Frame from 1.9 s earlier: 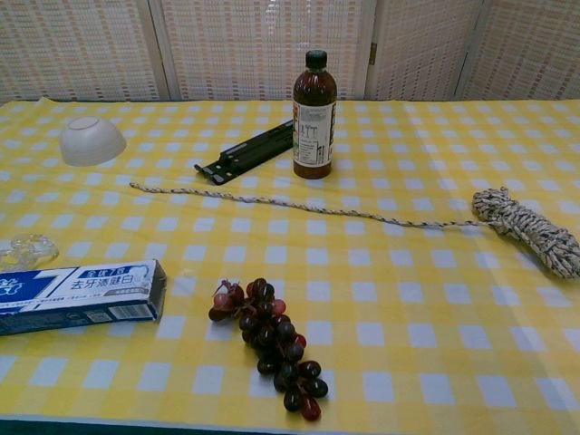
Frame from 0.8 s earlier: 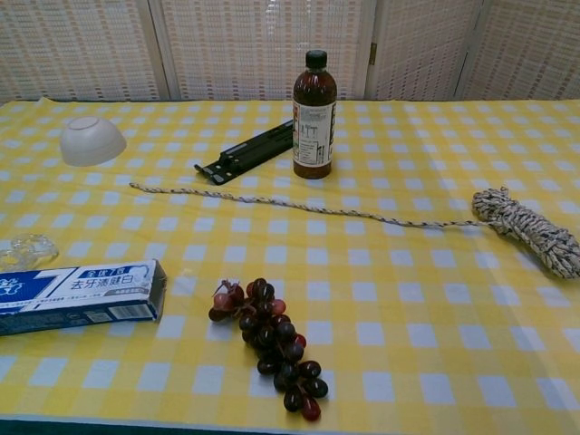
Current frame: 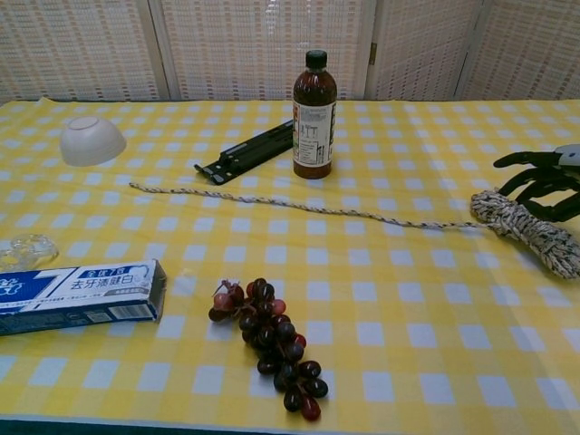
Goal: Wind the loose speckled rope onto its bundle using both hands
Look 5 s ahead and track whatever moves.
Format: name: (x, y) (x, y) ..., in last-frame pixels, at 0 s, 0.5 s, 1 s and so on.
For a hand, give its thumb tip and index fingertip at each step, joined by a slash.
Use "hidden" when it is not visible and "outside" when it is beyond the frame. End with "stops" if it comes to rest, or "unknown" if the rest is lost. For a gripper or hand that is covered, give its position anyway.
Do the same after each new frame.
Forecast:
speckled rope bundle: (517, 228) (491, 232) (489, 230) (489, 230) (489, 230) (490, 230) (493, 229) (496, 206) (507, 164) (514, 139) (507, 138)
left robot hand: outside outside outside outside outside outside outside outside (38, 166)/(71, 122) (122, 167)/(146, 136) (167, 184)/(182, 165)
right robot hand: (525, 204)/(496, 164) (486, 211)/(449, 166) (558, 234)/(505, 163) (557, 244)/(508, 177) (531, 252)/(488, 199) (521, 246)/(490, 212) (513, 239)/(492, 213) (515, 216)/(496, 191) (529, 175)/(513, 149) (538, 150)/(523, 124) (529, 149)/(514, 124)

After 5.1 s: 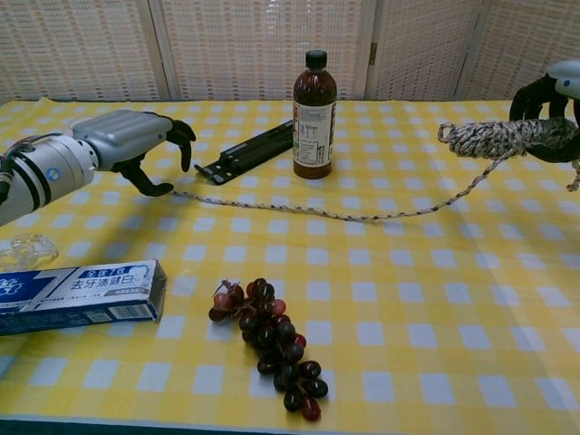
speckled rope bundle: (506, 139) (506, 142) (506, 144) (509, 144) (507, 144) (483, 142) (349, 177) (283, 215) (243, 186) (278, 105) (308, 55)
left robot hand: (171, 187)/(186, 169) (179, 195)/(191, 179) (179, 198)/(187, 188) (181, 198)/(186, 191) (180, 198)/(182, 192) (165, 149)/(168, 141) (157, 54)/(159, 45) (196, 25)/(199, 16) (252, 0)/(258, 0) (168, 51)/(171, 41) (87, 130)/(90, 121)
right robot hand: (527, 150)/(513, 124) (529, 153)/(515, 128) (529, 155)/(515, 130) (533, 154)/(518, 130) (531, 155)/(517, 130) (501, 155)/(484, 127) (372, 191)/(353, 156) (309, 230)/(290, 193) (254, 201)/(245, 164) (279, 119)/(286, 84) (301, 58)/(318, 25)

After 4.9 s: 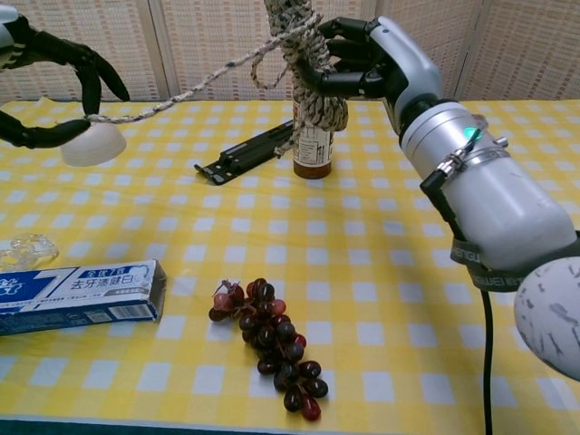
speckled rope bundle: (306, 60) (315, 38) (322, 42) (285, 90) (234, 143) (229, 139) (267, 85) (296, 43) (299, 50) (249, 95) (208, 143)
left robot hand: (88, 123)/(92, 113) (82, 160)/(85, 150) (90, 145)/(93, 137) (121, 86)/(123, 78) (199, 28)/(202, 20) (250, 32)/(254, 23) (179, 69)/(182, 59) (125, 98)/(127, 89) (117, 93)/(120, 84) (145, 68)/(150, 55) (192, 51)/(197, 42)
right robot hand: (299, 65)/(315, 31) (311, 27)/(331, 0) (321, 33)/(336, 8) (289, 106)/(301, 53) (245, 162)/(248, 116) (230, 154)/(241, 116) (262, 88)/(284, 62) (290, 30)/(318, 11) (293, 45)/(316, 8) (254, 115)/(263, 63) (220, 162)/(217, 115)

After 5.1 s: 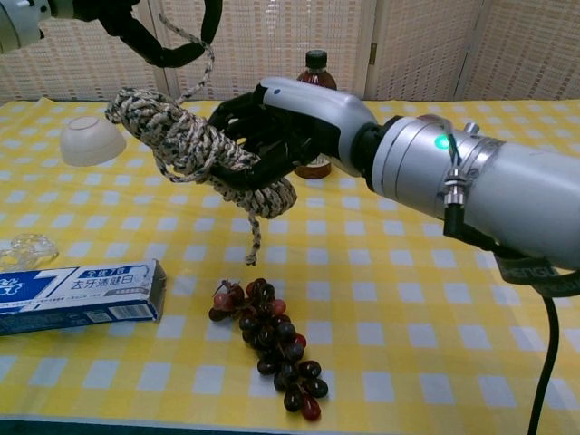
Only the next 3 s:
speckled rope bundle: (200, 152) (209, 148) (227, 104) (248, 78) (257, 70) (280, 67) (305, 65)
left robot hand: (202, 48)/(207, 40) (216, 48)/(219, 40) (196, 53)/(199, 42) (173, 57)/(179, 44) (161, 79)/(187, 46) (105, 116)/(135, 53) (0, 122)/(13, 66)
right robot hand: (214, 169)/(209, 124) (212, 162)/(221, 125) (223, 117)/(242, 89) (248, 89)/(266, 65) (260, 86)/(274, 54) (285, 82)/(294, 43) (312, 78)/(315, 38)

